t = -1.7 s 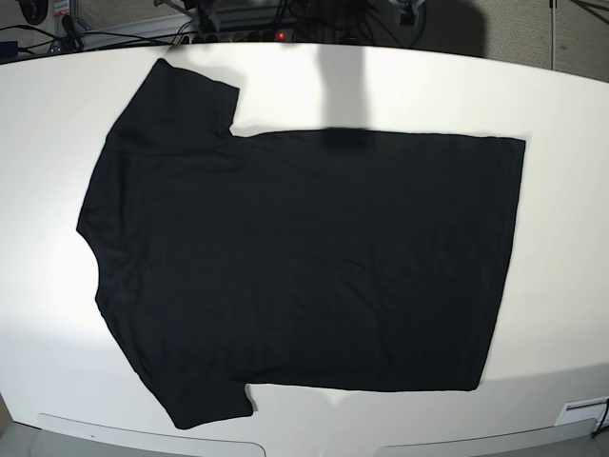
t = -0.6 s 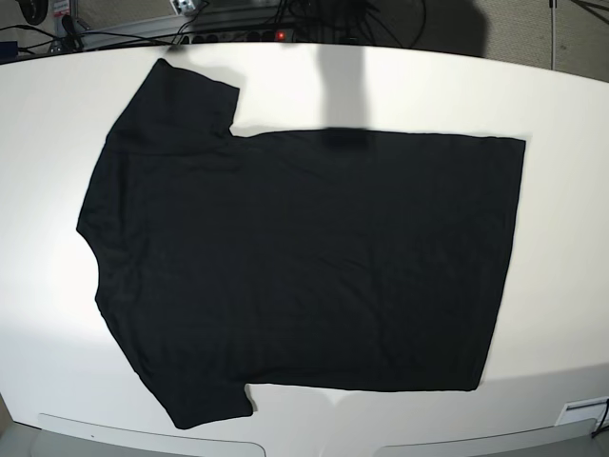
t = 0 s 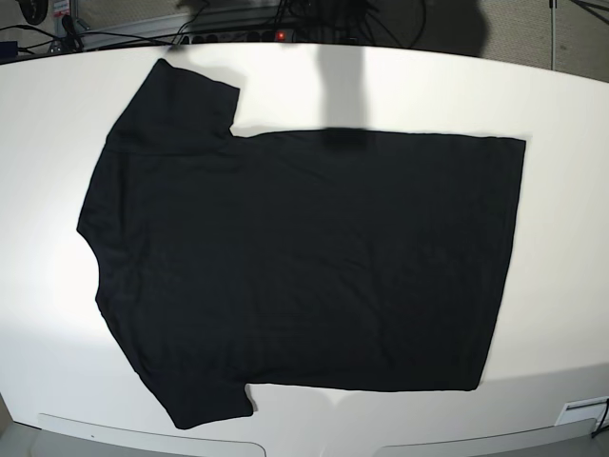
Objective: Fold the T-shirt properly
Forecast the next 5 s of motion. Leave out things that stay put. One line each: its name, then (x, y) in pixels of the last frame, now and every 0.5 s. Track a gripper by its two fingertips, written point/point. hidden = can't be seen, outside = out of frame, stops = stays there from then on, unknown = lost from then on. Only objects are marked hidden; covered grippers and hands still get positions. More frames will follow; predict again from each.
robot's left gripper: outside (439, 23)/(427, 16) (425, 74)/(413, 59) (475, 115)/(468, 101) (508, 121)/(503, 107) (500, 121)/(495, 106) (509, 145)/(505, 130) (497, 123)/(496, 121) (494, 127)/(493, 125) stops
robot's right gripper: outside (154, 4)/(148, 9) (145, 30)/(132, 43) (145, 44)/(131, 58) (145, 45)/(131, 59) (147, 48)/(132, 62) (147, 48)/(132, 62) (147, 48)/(132, 62) (140, 65)/(124, 91) (144, 67)/(136, 92) (154, 67)/(146, 92)

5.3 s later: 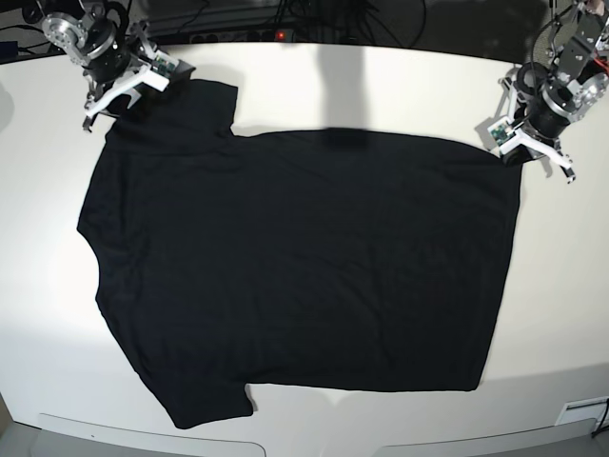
black T-shirt: (287, 254) (287, 254) (285, 267) (284, 273) (287, 282) (292, 297) (293, 301) stops
robot's left gripper: (493, 127)/(492, 126) (491, 126)/(490, 125) (506, 184)/(505, 183) (508, 212)/(507, 210) (505, 213)/(504, 212) (517, 221)/(515, 220) (505, 238)/(503, 237) (496, 255)/(495, 254) (487, 258)/(477, 250) (510, 274)/(505, 272) (470, 253)/(470, 253)
robot's right gripper: (165, 67)/(157, 92) (162, 99)/(161, 101) (161, 159)/(160, 161) (166, 178)/(165, 180) (155, 194)/(153, 196) (142, 240)/(140, 241) (135, 275)/(133, 276) (159, 277)/(157, 278) (166, 279)/(153, 290) (171, 301)/(165, 306) (176, 249)/(175, 250)

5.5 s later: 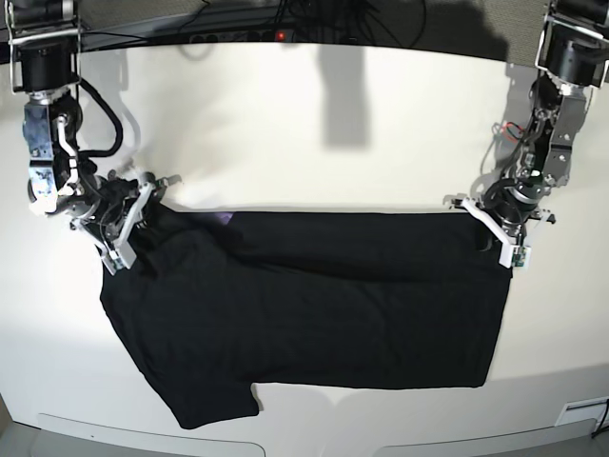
black T-shirt: (293, 302) (293, 305) (290, 279) (296, 212) (303, 173) stops
robot's left gripper: (466, 239)/(466, 239) (462, 235)/(462, 235) (469, 193)/(468, 193) (488, 116)/(488, 116) (503, 94)/(503, 94) (547, 171)/(546, 171) (561, 265)/(550, 264) (522, 283)/(512, 285) (494, 266)/(492, 266) (488, 272)/(487, 272) (486, 272)/(486, 272)
robot's right gripper: (161, 236)/(161, 237) (141, 233)/(140, 233) (138, 172)/(138, 172) (141, 101)/(141, 101) (136, 70)/(136, 70) (123, 119)/(123, 119) (117, 181)/(117, 181) (118, 184)/(117, 184) (114, 209)/(114, 209) (148, 256)/(126, 262) (145, 320)/(126, 323)

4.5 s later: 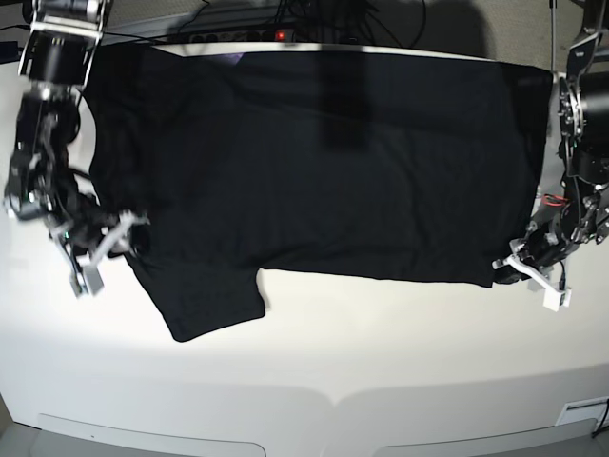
black T-shirt: (303, 171) (303, 171) (303, 171) (303, 171) (302, 174) (300, 177) (302, 180) (309, 184) (316, 178) (316, 159) (309, 143)
robot's left gripper: (488, 272)/(487, 272) (486, 272)/(486, 272) (487, 273)/(486, 273) (487, 273)/(486, 273) (487, 273)/(486, 273) (487, 274)/(486, 274) (492, 283)/(491, 283) (515, 282)/(514, 282) (499, 270)/(498, 270) (533, 226)/(533, 226) (522, 193)/(522, 193)
robot's right gripper: (148, 256)/(126, 262) (145, 320)/(126, 323) (153, 289)/(134, 293) (168, 297)/(152, 303) (167, 291)/(148, 297) (153, 295)/(152, 295) (156, 300)/(155, 300) (179, 319)/(178, 319) (158, 284)/(157, 284) (133, 238)/(132, 239) (103, 196)/(102, 196)

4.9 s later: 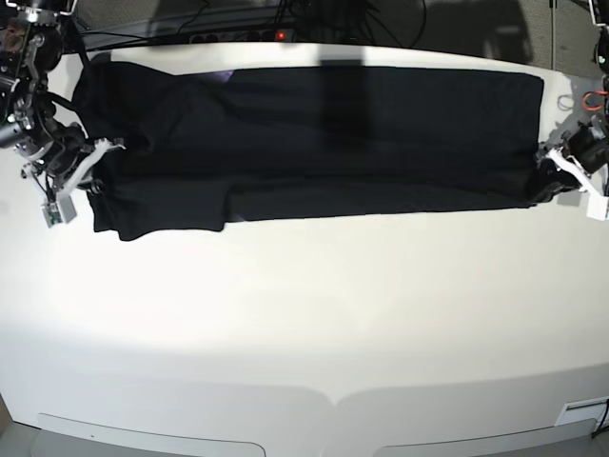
black T-shirt: (310, 146) (306, 132) (309, 129) (309, 129) (309, 129) (317, 131) (357, 129) (377, 127) (357, 125) (336, 123) (328, 122)
robot's left gripper: (523, 199)/(522, 198) (527, 164)/(526, 164) (536, 155)/(518, 148) (553, 148)/(536, 145) (533, 131)/(518, 132) (514, 132)/(512, 132) (554, 150)/(552, 150) (572, 168)/(571, 168) (452, 153)/(450, 152) (382, 126)/(380, 125) (388, 146)/(376, 138)
robot's right gripper: (110, 203)/(109, 204) (95, 166)/(94, 166) (107, 161)/(86, 167) (118, 167)/(98, 173) (130, 169)/(109, 175) (129, 180)/(108, 187) (230, 154)/(210, 167) (285, 167)/(263, 184) (283, 203)/(261, 220) stops

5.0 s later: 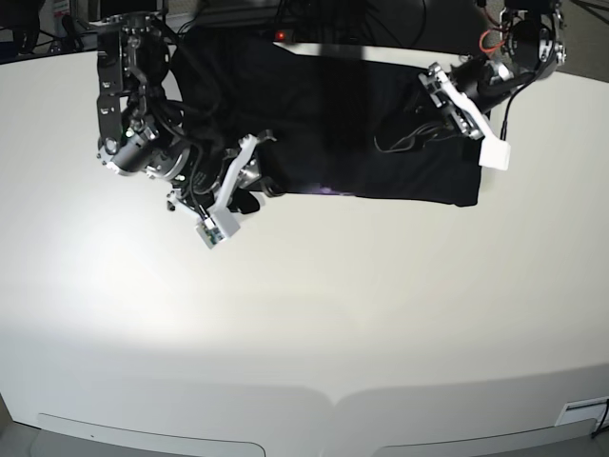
black T-shirt: (328, 122) (328, 122) (333, 124) (335, 127) (337, 127) (339, 130) (342, 133) (330, 144) (345, 148) (383, 148) (397, 136)
robot's left gripper: (388, 146)/(376, 138) (403, 140)/(403, 139) (443, 152)/(443, 152) (444, 153)/(444, 153) (446, 153)/(445, 153) (446, 153)/(446, 153) (446, 152)/(446, 152) (422, 139)/(422, 139) (387, 135)/(387, 135) (387, 135)/(387, 135) (394, 128)/(394, 128)
robot's right gripper: (284, 202)/(262, 219) (283, 185)/(262, 202) (209, 138)/(188, 154) (184, 120)/(165, 130) (213, 109)/(195, 116) (248, 109)/(229, 117) (265, 126)/(262, 128) (204, 178)/(202, 179) (312, 159)/(310, 161) (432, 176)/(430, 179) (464, 150)/(449, 167)

